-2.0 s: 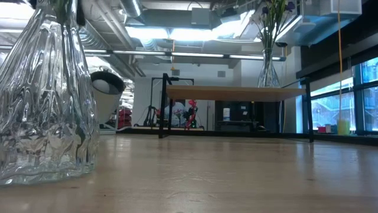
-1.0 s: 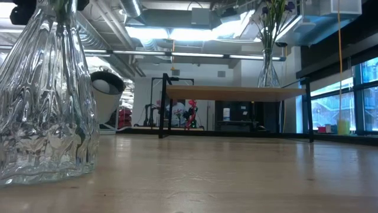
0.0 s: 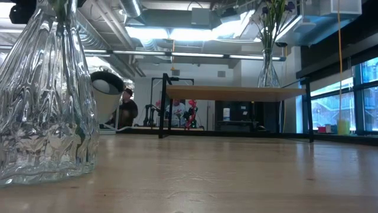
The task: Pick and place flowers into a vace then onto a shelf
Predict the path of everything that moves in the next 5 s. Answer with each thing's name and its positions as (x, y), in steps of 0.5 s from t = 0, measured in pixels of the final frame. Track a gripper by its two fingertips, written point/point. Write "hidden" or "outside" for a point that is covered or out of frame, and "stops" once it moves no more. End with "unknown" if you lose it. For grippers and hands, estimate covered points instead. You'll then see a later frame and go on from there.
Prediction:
ribbed clear glass vase: (45, 108) (52, 108) (58, 108) (61, 108) (58, 108) (63, 108) (81, 106) (80, 106) (75, 107) (89, 105) (100, 104)
bunch of magenta flowers: (61, 11) (68, 13) (73, 18) (71, 37) (69, 43) (75, 43) (95, 38) (96, 37) (94, 37) (109, 34) (117, 33)
robot's left gripper: (58, 51)/(58, 51) (58, 51)/(59, 51) (58, 51)/(59, 51) (60, 51)/(60, 51) (61, 51)/(61, 51) (61, 51)/(61, 51) (63, 51)/(64, 51) (64, 51)/(64, 51) stops
robot's right gripper: outside outside outside outside outside outside outside outside outside outside/(117, 5) outside/(121, 7)

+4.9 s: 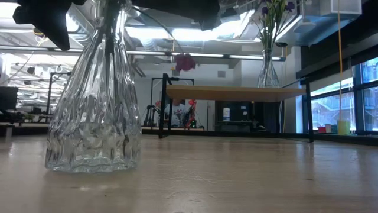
ribbed clear glass vase: (98, 104) (106, 103) (108, 105) (125, 106) (125, 106) (125, 106) (125, 106) (125, 106) (120, 106) (119, 103) (155, 27)
bunch of magenta flowers: (115, 33) (129, 33) (130, 33) (133, 36) (133, 36) (133, 36) (133, 36) (133, 36) (131, 36) (129, 34) (154, 3)
robot's right gripper: outside/(118, 8) outside/(136, 9) outside/(133, 0) outside outside/(154, 17) (170, 23)/(176, 53) (125, 20)/(148, 50) outside/(132, 38) (98, 15)/(118, 41) (103, 22)/(114, 36) outside

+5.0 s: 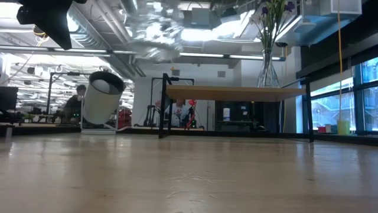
ribbed clear glass vase: (155, 27) (192, 31) (199, 56) (197, 68) (197, 70) (199, 71) (200, 72) (200, 72) (199, 71) (196, 70) (195, 69)
bunch of magenta flowers: (154, 3) (196, 2) (204, 8) (201, 14) (200, 16) (201, 18) (201, 19) (201, 19) (200, 18) (197, 17) (195, 17)
robot's left gripper: (68, 50)/(68, 50) (75, 49)/(75, 49) (88, 52)/(88, 52) (93, 57)/(93, 57) stops
robot's right gripper: outside outside/(196, 2) (197, 35)/(203, 37) (194, 52)/(200, 54) (194, 54)/(201, 56) (197, 56)/(204, 58) (195, 55)/(205, 57) (190, 54)/(207, 58) (186, 50)/(203, 55) (190, 56)/(208, 59) (186, 57)/(203, 64)

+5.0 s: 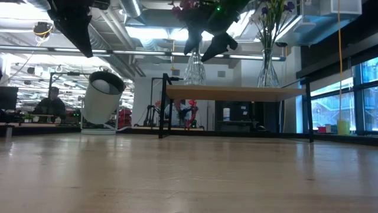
robot's left gripper: (91, 58)/(91, 58) (91, 58)/(91, 58) (88, 59)/(88, 59) (89, 59)/(89, 59) (91, 60)/(91, 60) (90, 60)/(90, 60) (96, 53)/(96, 53) outside outside outside outside
robot's right gripper: (186, 57)/(203, 64) (189, 60)/(206, 67) (183, 55)/(200, 66) (184, 56)/(200, 66) (186, 58)/(201, 70) (218, 63)/(230, 78) outside/(261, 32) outside outside outside/(308, 6) outside/(316, 18)

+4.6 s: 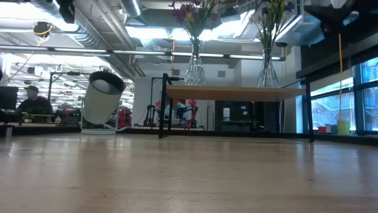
robot's left gripper: outside (93, 3)/(93, 3) (100, 37)/(100, 37) (100, 46)/(100, 45) (100, 51)/(100, 50) stops
robot's right gripper: outside/(309, 11) outside/(316, 20) (319, 17)/(307, 43) (310, 30)/(302, 52) (306, 41)/(300, 61) (302, 50)/(301, 66) stops

